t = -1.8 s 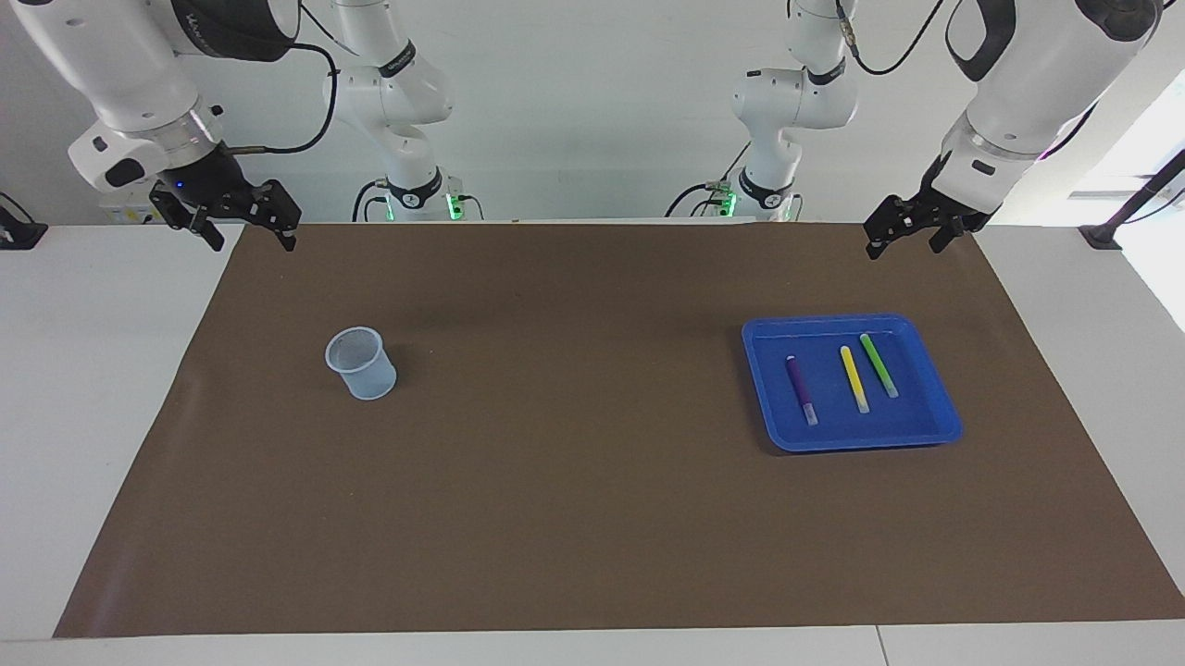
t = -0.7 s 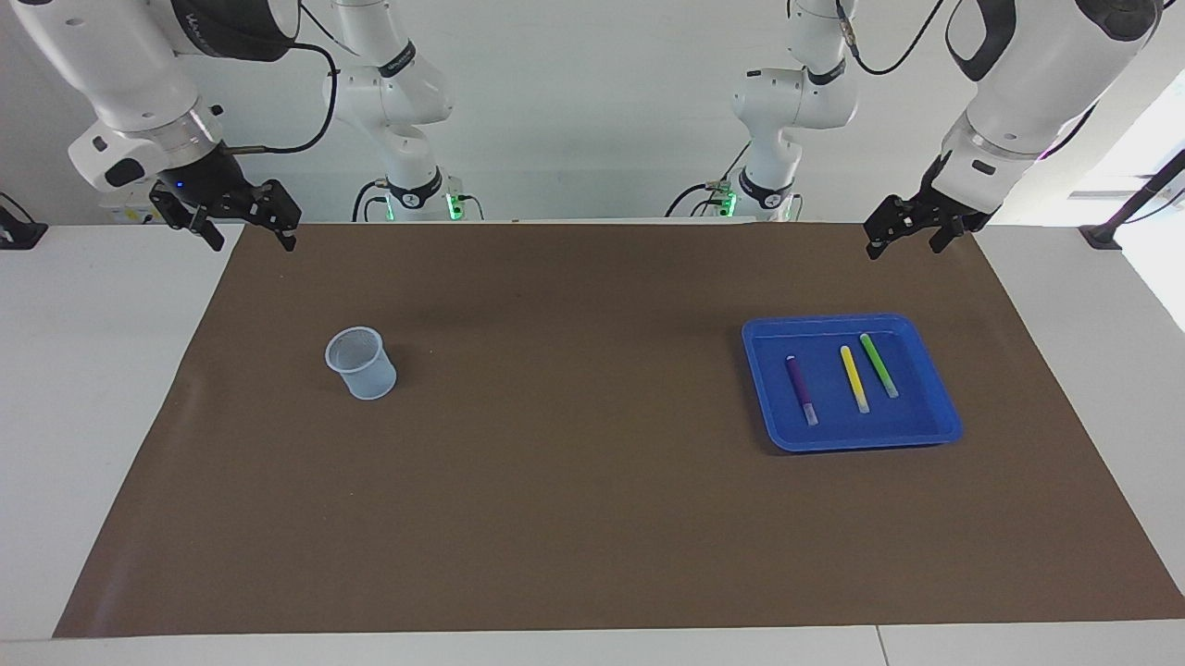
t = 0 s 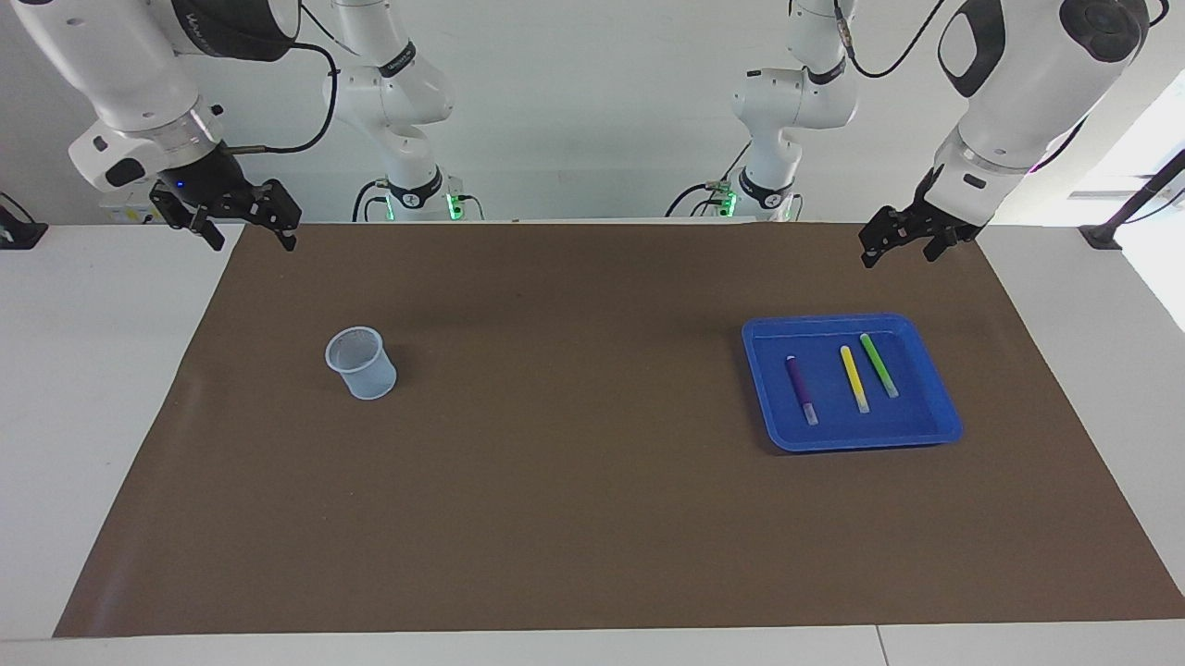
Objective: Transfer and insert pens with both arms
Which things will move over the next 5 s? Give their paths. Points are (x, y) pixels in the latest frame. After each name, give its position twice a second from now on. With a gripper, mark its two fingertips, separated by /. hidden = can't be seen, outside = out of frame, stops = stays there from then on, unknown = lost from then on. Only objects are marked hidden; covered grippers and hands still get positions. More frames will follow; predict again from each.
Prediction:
green pen: (878, 364) (878, 364) (878, 364) (878, 364) (878, 364) (879, 364) (882, 364) (885, 359) (863, 341) (797, 312) (719, 273)
robot's left gripper: (867, 263)/(924, 257) (874, 298)/(926, 294) (877, 345)/(926, 344) (868, 374)/(912, 373) (868, 377)/(904, 376) (874, 379)/(895, 378) (880, 379)/(888, 379) (886, 374)/(895, 374) (864, 360)/(872, 358) (803, 331)/(808, 326) (725, 289)/(727, 282)
robot's right gripper: (223, 246)/(290, 246) (223, 246)/(290, 246) (223, 246)/(290, 246) (223, 246)/(290, 246) (223, 246)/(290, 246) (223, 246)/(290, 246) (223, 246)/(290, 246) (223, 246)/(290, 246) (223, 246)/(290, 246) (223, 246)/(290, 246) (272, 242)/(337, 236)

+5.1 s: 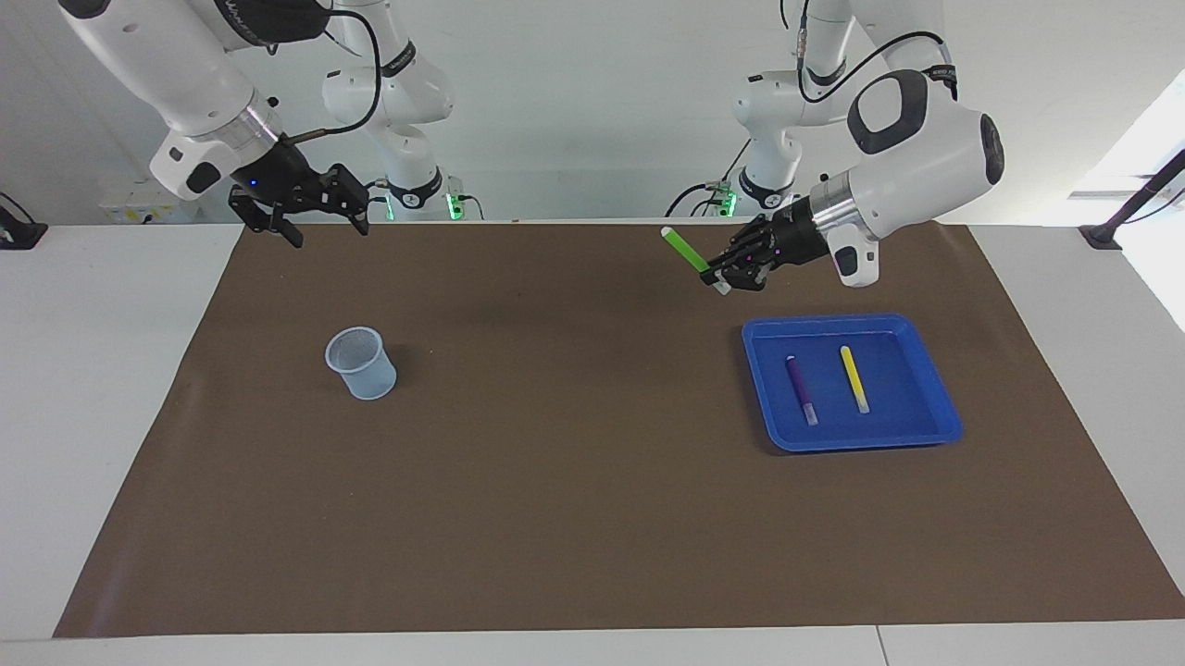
green pen: (696, 261) (632, 252) (594, 252) (592, 261) stops
robot's left gripper: (705, 281)/(707, 273) (641, 270)/(642, 262) (604, 269)/(603, 261) (603, 279)/(602, 270) (602, 279)/(600, 271) (603, 281)/(601, 272) (603, 281)/(601, 273) stops
robot's right gripper: (302, 242)/(363, 231) (396, 225)/(443, 208) (472, 229)/(519, 211) (503, 239)/(549, 222) (524, 245)/(565, 229) (550, 250)/(583, 237) (554, 252)/(580, 241) (563, 264)/(590, 255) (568, 262)/(591, 254) (573, 262)/(582, 259) (564, 259)/(573, 256)

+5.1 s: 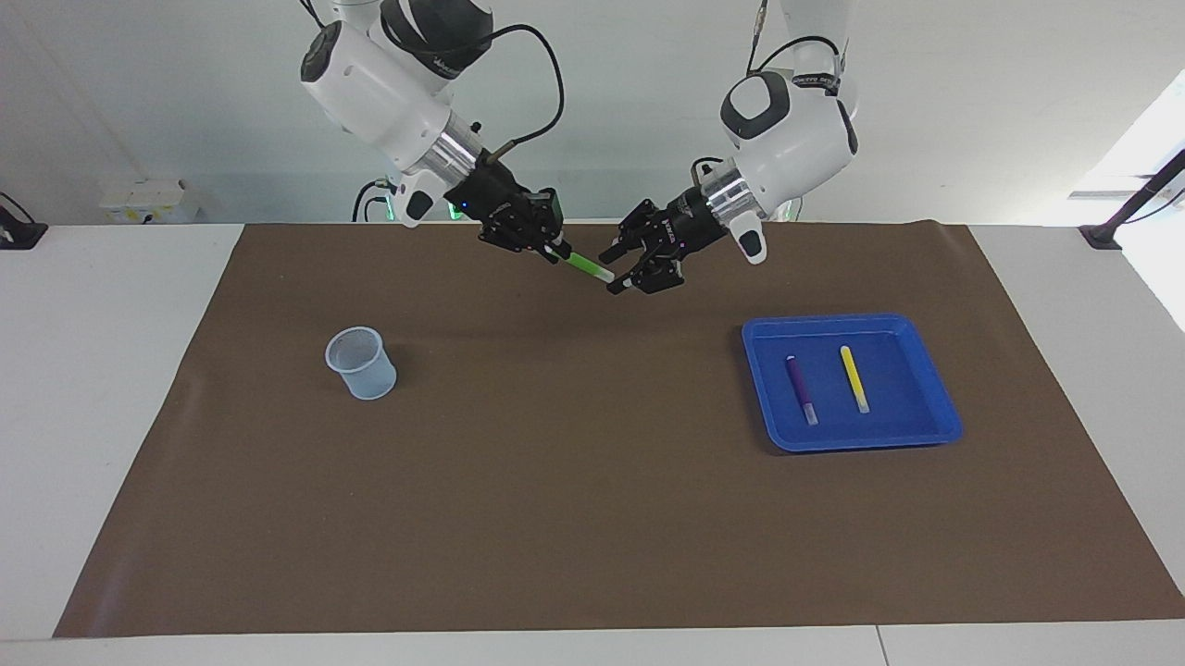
green pen: (583, 263) (448, 284) (352, 313) (350, 335) (353, 346) (365, 376) stops
yellow pen: (854, 379) (854, 379) (854, 379) (854, 379) (854, 379) (854, 379) (854, 379) (855, 379) (860, 380) (862, 379) (845, 355)
robot's left gripper: (610, 291)/(602, 263) (671, 317)/(654, 275) (755, 334)/(758, 301) (827, 337)/(846, 313) (844, 360)/(885, 351) (844, 390)/(891, 396) (845, 392)/(885, 399) (842, 389)/(876, 396) (855, 393)/(866, 395) (857, 393)/(865, 395) (848, 372)/(857, 372)
robot's right gripper: (557, 259)/(566, 255) (426, 281)/(437, 277) (339, 307)/(351, 302) (332, 331)/(343, 327) (344, 340)/(355, 335) (306, 341)/(362, 320) (375, 308)/(431, 283) (458, 278)/(504, 265) (486, 267)/(528, 256) (509, 260)/(551, 251) (527, 260)/(569, 253)

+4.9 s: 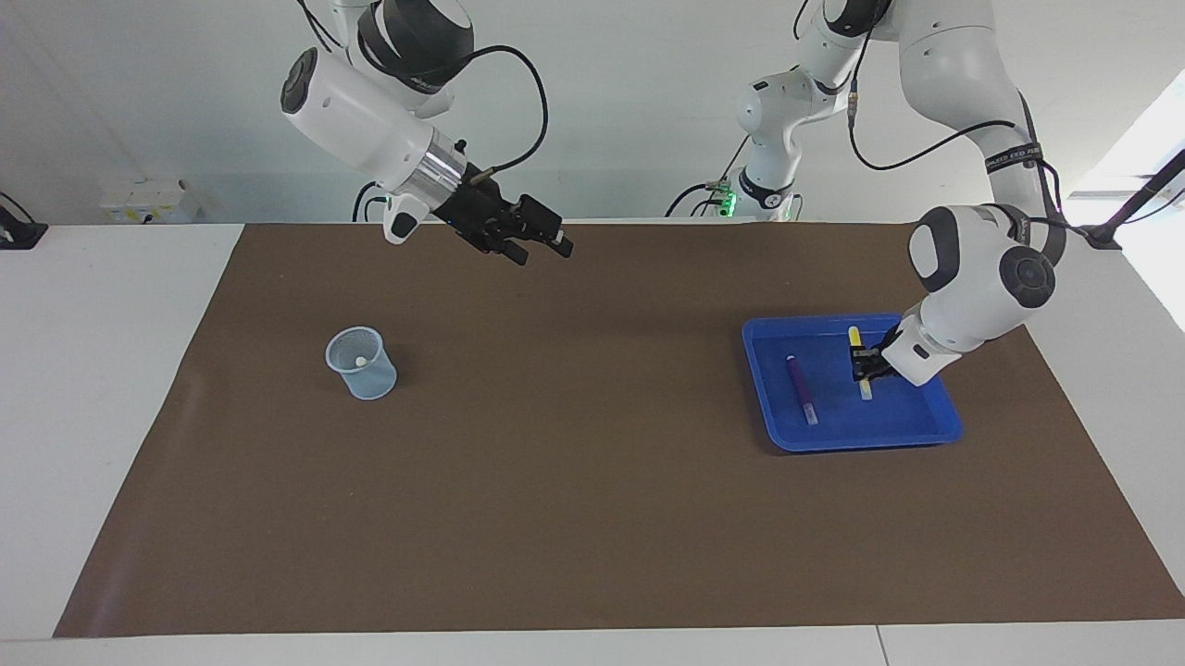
yellow pen: (859, 363) (777, 321) (695, 302) (635, 287) (626, 276) stops
robot's left gripper: (855, 378)/(864, 378) (784, 340)/(791, 336) (711, 314)/(713, 305) (642, 303)/(642, 294) (636, 291)/(635, 283) (630, 294)/(628, 285) (630, 294)/(628, 285) (632, 295)/(630, 286) (633, 295)/(630, 286) (634, 296)/(631, 287) (641, 304)/(631, 269)
robot's right gripper: (527, 260)/(569, 253) (527, 260)/(568, 252) (538, 263)/(577, 255) (574, 261)/(612, 249) (577, 266)/(615, 254) (588, 267)/(617, 257) (596, 266)/(616, 260) (595, 268)/(611, 263) stops

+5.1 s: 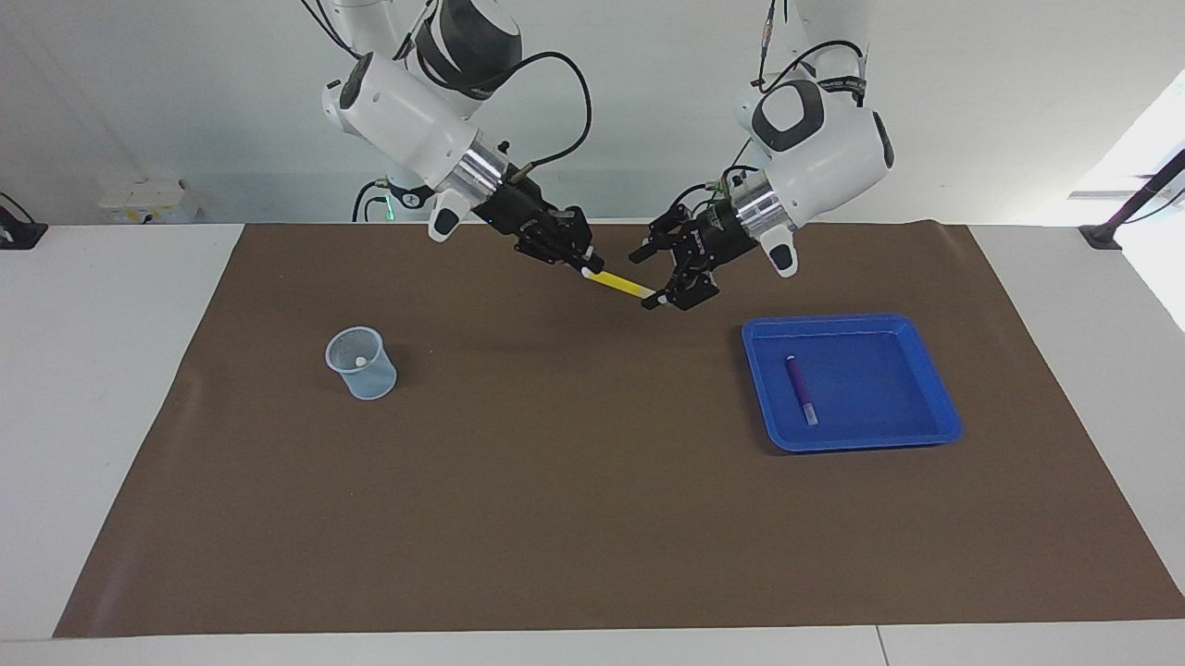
yellow pen: (624, 285) (495, 294) (365, 301) (350, 336) (362, 358) stops
purple pen: (802, 390) (802, 390) (802, 390) (802, 390) (802, 390) (802, 390) (802, 390) (803, 386) (806, 377) (809, 367) (784, 348)
robot's left gripper: (643, 305)/(632, 266) (650, 310)/(636, 262) (672, 319)/(670, 280) (745, 340)/(764, 316) (783, 359)/(822, 350) (786, 379)/(832, 381) (777, 397)/(820, 403) (789, 403)/(817, 407) (800, 405)/(809, 406) (809, 395)/(818, 396) (798, 365)/(806, 363)
robot's right gripper: (592, 272)/(600, 269) (472, 285)/(482, 281) (342, 292)/(354, 287) (340, 326)/(351, 320) (330, 335)/(351, 321) (319, 325)/(372, 291) (358, 247)/(406, 214) (452, 231)/(501, 208) (473, 236)/(515, 214) (482, 240)/(524, 221) (519, 239)/(562, 222)

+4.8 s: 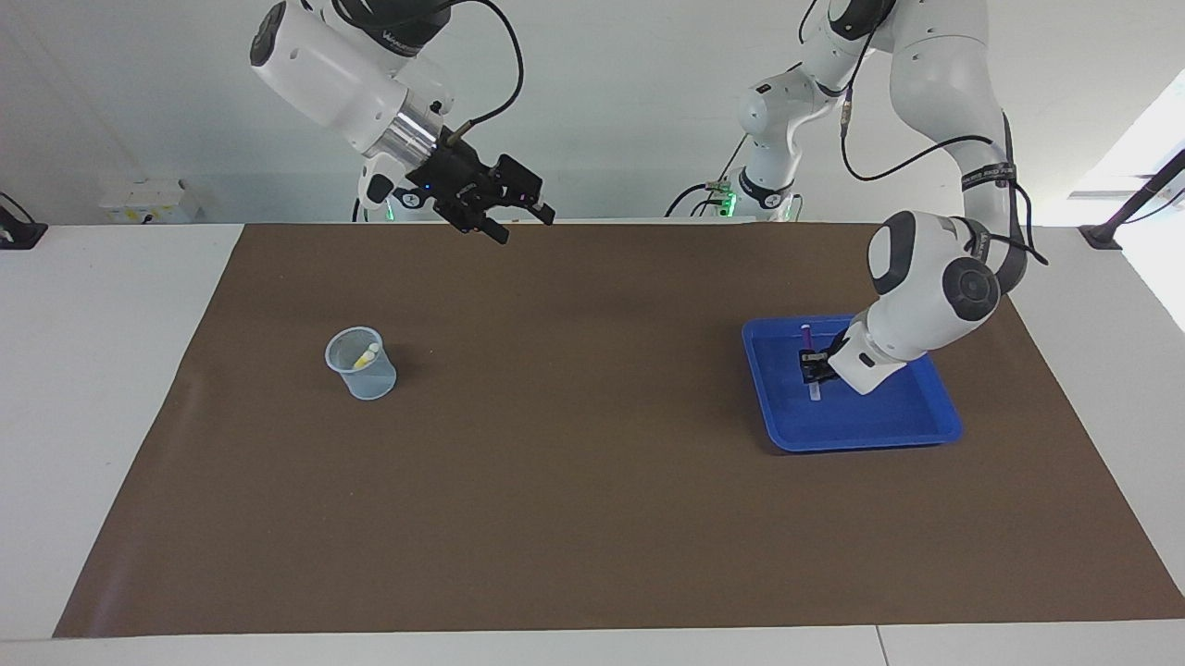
purple pen: (811, 363) (754, 332) (697, 301) (632, 275) (621, 274) stops
robot's left gripper: (806, 379)/(814, 380) (766, 351)/(771, 346) (706, 320)/(708, 312) (643, 292)/(644, 284) (633, 291)/(633, 283) stops
robot's right gripper: (509, 239)/(552, 221) (517, 243)/(559, 226) (529, 252)/(570, 238) (558, 251)/(598, 239) (562, 256)/(597, 247) (574, 255)/(602, 248) (580, 255)/(604, 249) (584, 255)/(602, 251) stops

